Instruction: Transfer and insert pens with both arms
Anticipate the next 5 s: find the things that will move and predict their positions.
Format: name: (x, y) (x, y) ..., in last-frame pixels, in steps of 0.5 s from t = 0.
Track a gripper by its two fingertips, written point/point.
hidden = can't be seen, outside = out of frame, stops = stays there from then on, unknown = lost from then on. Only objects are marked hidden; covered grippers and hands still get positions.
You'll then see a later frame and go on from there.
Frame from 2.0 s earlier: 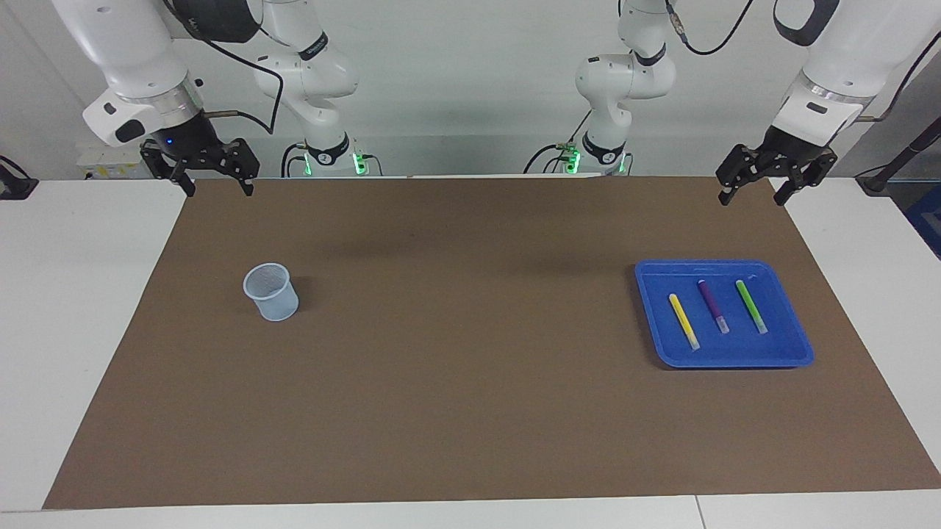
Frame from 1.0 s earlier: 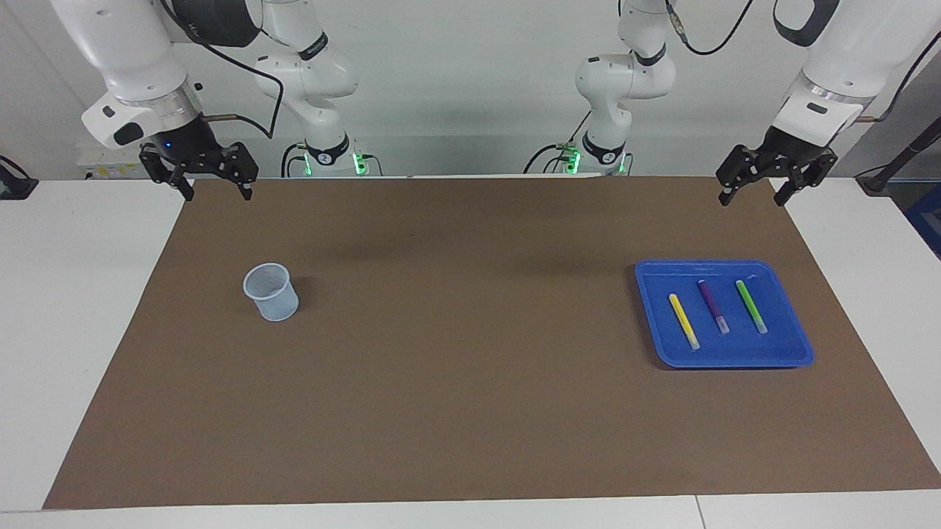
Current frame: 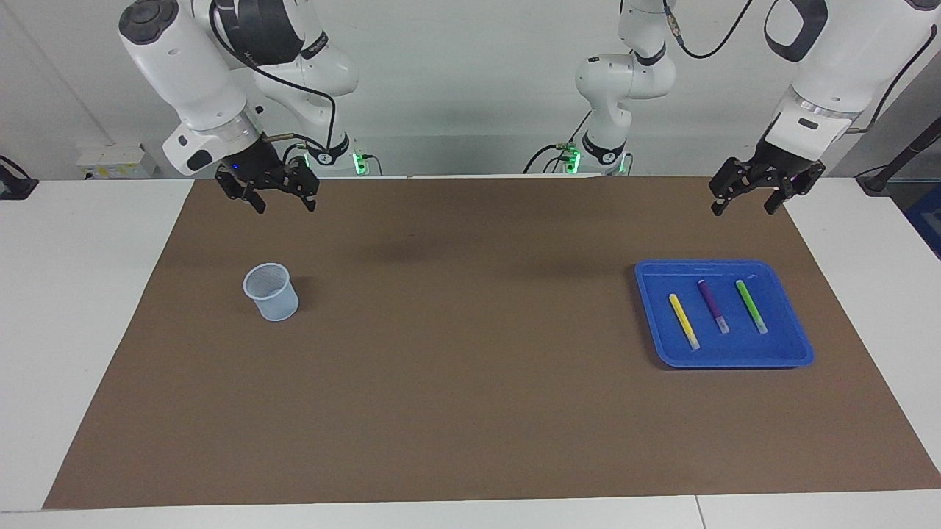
robot's left gripper: (720, 211)/(769, 209) (722, 224)/(768, 221) (714, 247)/(759, 245) (714, 278)/(757, 275) (713, 294)/(755, 290) (699, 309)/(738, 305) (691, 327)/(728, 323) (680, 332)/(718, 328) (677, 333)/(711, 331) (677, 335)/(704, 334) (683, 337)/(695, 336)
robot's right gripper: (261, 210)/(308, 208) (284, 205)/(329, 203) (288, 206)/(332, 205) (286, 207)/(329, 206) (294, 205)/(335, 207) (307, 202)/(344, 206) (314, 201)/(349, 207) (316, 201)/(350, 207) (319, 200)/(354, 206) (320, 200)/(354, 206) (347, 201)/(376, 208)

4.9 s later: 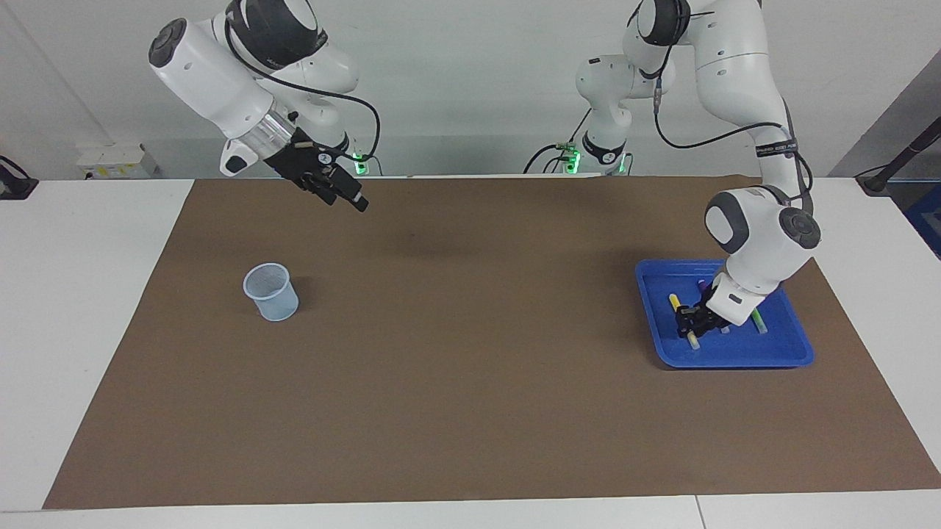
yellow pen: (684, 320) (682, 323) (682, 323) (684, 322) (684, 323) (684, 322) (686, 319) (684, 321) (682, 325) (667, 325) (632, 321)
robot's left gripper: (682, 337)/(696, 336) (688, 337)/(692, 337) (690, 337)/(690, 337) (681, 338)/(697, 338) (686, 340)/(692, 340) (686, 340)/(692, 340) (691, 335)/(698, 336) (688, 339)/(693, 338) (697, 345)/(700, 342) (700, 342)/(700, 337) (654, 343)/(652, 338)
robot's right gripper: (341, 202)/(369, 209) (391, 200)/(421, 205) (427, 192)/(456, 187) (425, 196)/(456, 184) (427, 196)/(457, 186) (433, 199)/(461, 186) (451, 207)/(481, 195) stops

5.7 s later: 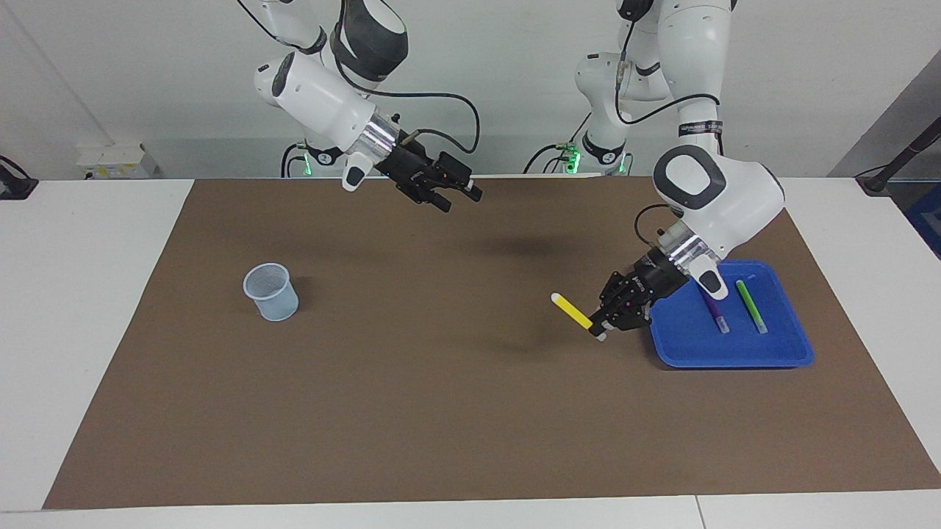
yellow pen: (579, 316) (541, 299) (531, 288) (516, 287) (514, 285) (512, 284) (512, 284) (512, 284) (512, 284) (510, 283) (485, 276)
robot's left gripper: (595, 334)/(592, 329) (556, 319)/(554, 313) (546, 309)/(544, 304) (531, 305)/(529, 301) (525, 304)/(523, 300) (525, 303)/(524, 299) (526, 302)/(524, 298) (525, 302)/(524, 297) (526, 302)/(524, 298) (526, 302)/(524, 297) (526, 305)/(520, 285)
robot's right gripper: (450, 208)/(479, 198) (449, 209)/(478, 199) (449, 213)/(477, 203) (460, 229)/(489, 220) (469, 258)/(497, 252) (479, 271)/(508, 265) (488, 272)/(511, 267) (493, 272)/(509, 269) (498, 273)/(504, 271) (498, 272)/(504, 271) (480, 270)/(488, 268)

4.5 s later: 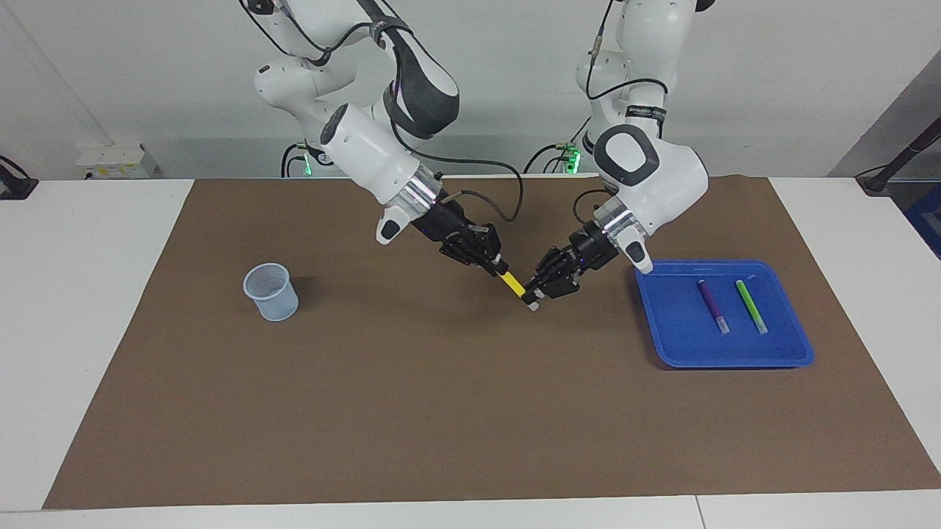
yellow pen: (512, 284) (490, 277) (415, 263) (305, 254) (282, 265) (268, 278) (277, 290) stops
robot's left gripper: (526, 302)/(524, 298) (526, 305)/(520, 285) (528, 304)/(528, 289) (571, 305)/(584, 292) (645, 302)/(665, 296) (689, 296)/(717, 295) (710, 303)/(740, 302) (720, 312)/(746, 311) (718, 323)/(745, 321) (717, 326)/(744, 325) (717, 330)/(740, 329)
robot's right gripper: (498, 273)/(504, 271) (483, 270)/(490, 268) (409, 261)/(417, 259) (302, 251)/(311, 248) (252, 263)/(261, 260) (250, 267)/(267, 261) (230, 251)/(277, 234) (292, 222)/(337, 206) (358, 212)/(400, 203) (379, 210)/(420, 205) (382, 209)/(421, 204)

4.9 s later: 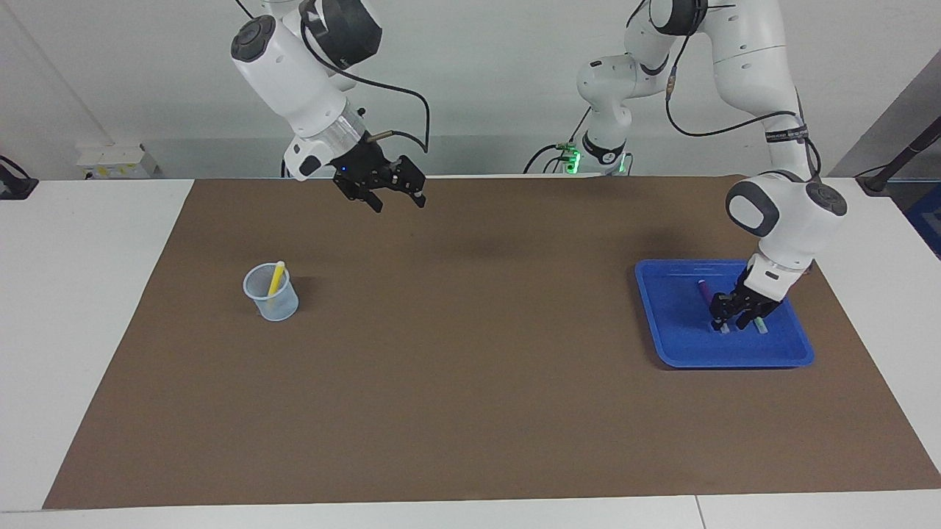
purple pen: (713, 307) (714, 307) (714, 307) (715, 307) (714, 307) (710, 301) (693, 289) (677, 286) (667, 288) (619, 293) (571, 285)
robot's left gripper: (717, 329)/(740, 328) (719, 332)/(735, 331) (724, 333)/(730, 333) (724, 334)/(730, 333) (722, 332)/(728, 332) (719, 329)/(725, 328) (709, 320)/(715, 319) (698, 315)/(701, 313) (686, 321)/(685, 318) (639, 326)/(637, 322) (574, 312)/(573, 309)
robot's right gripper: (382, 209)/(421, 204) (382, 209)/(421, 204) (382, 209)/(421, 204) (382, 209)/(421, 204) (382, 209)/(421, 204) (382, 209)/(421, 204) (382, 209)/(421, 204) (382, 209)/(421, 204) (382, 209)/(421, 204) (388, 208)/(426, 205) (432, 222)/(465, 223)

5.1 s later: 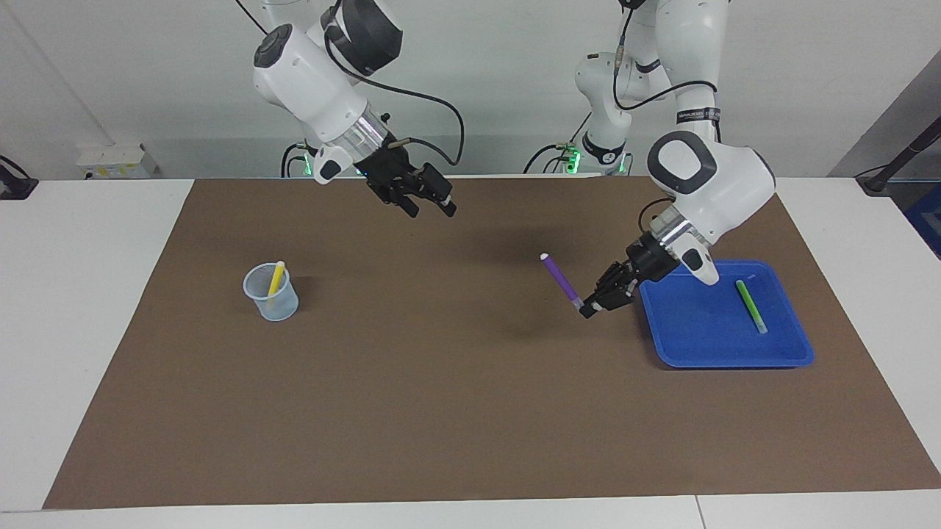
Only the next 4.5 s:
purple pen: (565, 284) (532, 271) (519, 270) (518, 269) (517, 267) (519, 267) (517, 267) (510, 267) (456, 260) (332, 250)
robot's left gripper: (571, 311)/(571, 307) (549, 302)/(548, 299) (539, 301)/(538, 297) (539, 299)/(538, 296) (536, 298)/(535, 295) (538, 297)/(538, 294) (537, 297)/(537, 293) (538, 299)/(536, 287) (550, 301)/(545, 282) (601, 304)/(607, 288)
robot's right gripper: (439, 226)/(471, 227) (490, 239)/(519, 242) (490, 248)/(521, 250) (492, 252)/(521, 253) (501, 252)/(520, 254) (508, 254)/(515, 255) (507, 254)/(514, 254) (496, 255)/(503, 255) (432, 250)/(440, 250) (299, 233)/(309, 230)

